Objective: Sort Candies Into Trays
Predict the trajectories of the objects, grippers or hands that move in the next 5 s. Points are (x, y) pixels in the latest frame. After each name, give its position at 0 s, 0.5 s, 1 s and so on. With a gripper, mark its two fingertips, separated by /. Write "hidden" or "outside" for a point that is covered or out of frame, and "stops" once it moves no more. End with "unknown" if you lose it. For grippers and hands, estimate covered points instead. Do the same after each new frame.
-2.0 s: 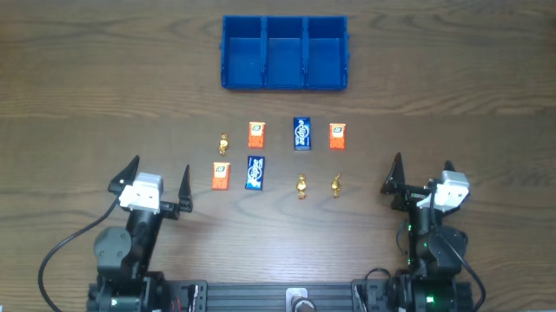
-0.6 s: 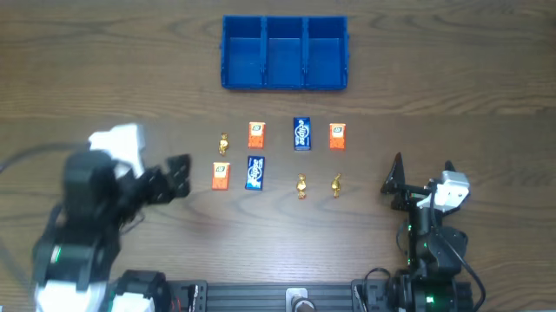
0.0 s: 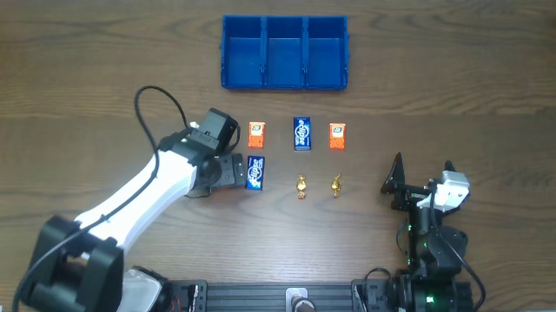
orange Tic Tac box: (221, 176) (221, 176) hidden hidden (240, 69) hidden (240, 69) hidden hidden (240, 69) (238, 69)
orange Tic Tac box: (256, 134) (256, 134) (256, 134) (256, 134) (256, 134) (256, 134) hidden hidden hidden hidden (252, 68)
robot's left gripper: (204, 173)/(243, 169) (215, 174)/(240, 171) (225, 126)/(238, 124) (241, 25)/(255, 24) (233, 30)/(268, 28) (242, 132)/(274, 130) (249, 139)/(278, 138) (260, 132)/(273, 132) (244, 64)/(260, 63) (236, 41)/(250, 40) (231, 38)/(264, 37)

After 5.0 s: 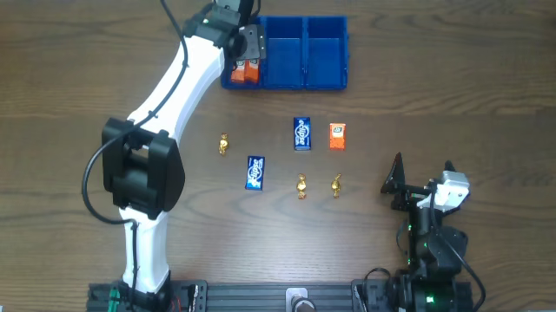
orange Tic Tac box: (337, 136) (337, 136) hidden hidden hidden hidden (234, 72) stops
robot's left gripper: (231, 38)/(264, 37) (325, 100)/(360, 102) (335, 137)/(365, 138) (340, 137)/(353, 138) (311, 76)/(326, 75) (236, 43)/(249, 41) (230, 47)/(265, 43) (111, 37)/(168, 29) (111, 136)/(164, 141) (138, 151)/(183, 157) (140, 154)/(185, 160)

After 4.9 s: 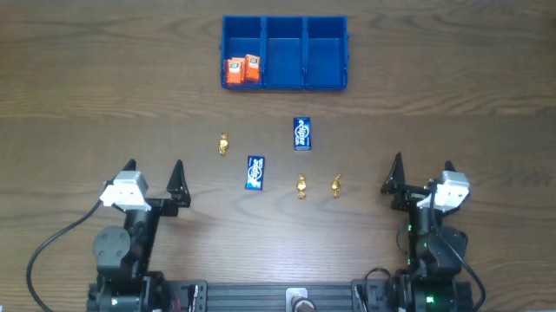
robot's right gripper: (400, 154)/(445, 161) (400, 154)/(445, 161) (389, 125)/(435, 133) (268, 131)/(311, 130) (230, 175)/(271, 173) (240, 173)/(274, 175) (250, 173)/(260, 173) (261, 96)/(275, 96) (276, 47)/(288, 46) (278, 48)/(290, 48) (265, 47)/(292, 46)

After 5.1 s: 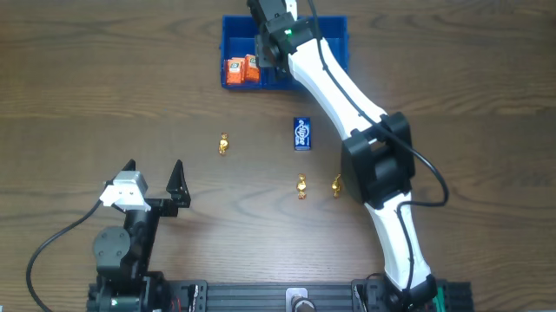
blue Eclipse mint tin: (301, 133) (301, 133) hidden hidden hidden hidden hidden (295, 74) hidden (295, 74) (295, 74)
robot's right gripper: (267, 51)/(295, 51) (285, 117)/(319, 117) (290, 139)/(319, 141) (298, 138)/(309, 139) (293, 138)/(304, 138) (283, 43)/(298, 44) (283, 49)/(296, 49) (275, 48)/(303, 48) (224, 64)/(261, 58) (211, 142)/(240, 134) (213, 148)/(236, 146)

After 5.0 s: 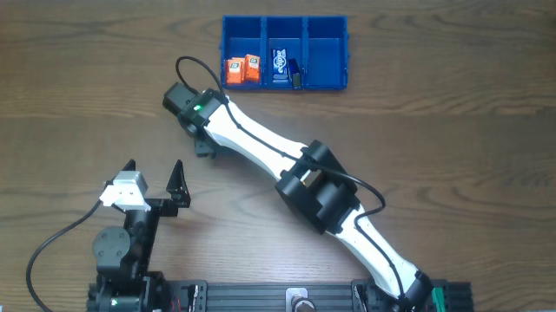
robot's right gripper: (213, 148)/(236, 146) (223, 148)/(228, 148) (271, 76)/(277, 76) (333, 44)/(338, 45) (316, 52)/(340, 53) (294, 124)/(324, 123) (289, 182)/(313, 182) (294, 186)/(310, 186) (301, 175)/(306, 175) (317, 39)/(323, 40) (315, 51)/(341, 51)

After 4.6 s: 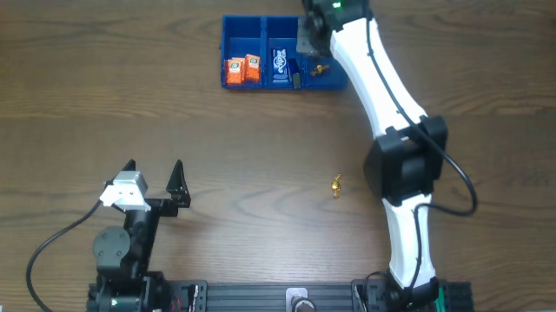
gold-wrapped candy: (336, 185) (336, 185) (336, 185) (336, 185) hidden hidden hidden hidden hidden (334, 48) (334, 48)
robot's right gripper: (316, 45)/(322, 45) (316, 56)/(343, 56) (323, 166)/(352, 168) (329, 187)/(352, 188) (330, 182)/(336, 183) (323, 42)/(331, 43) (319, 34)/(332, 35) (319, 23)/(365, 23) (396, 120)/(448, 129) (399, 144)/(447, 149) (397, 153)/(444, 158)

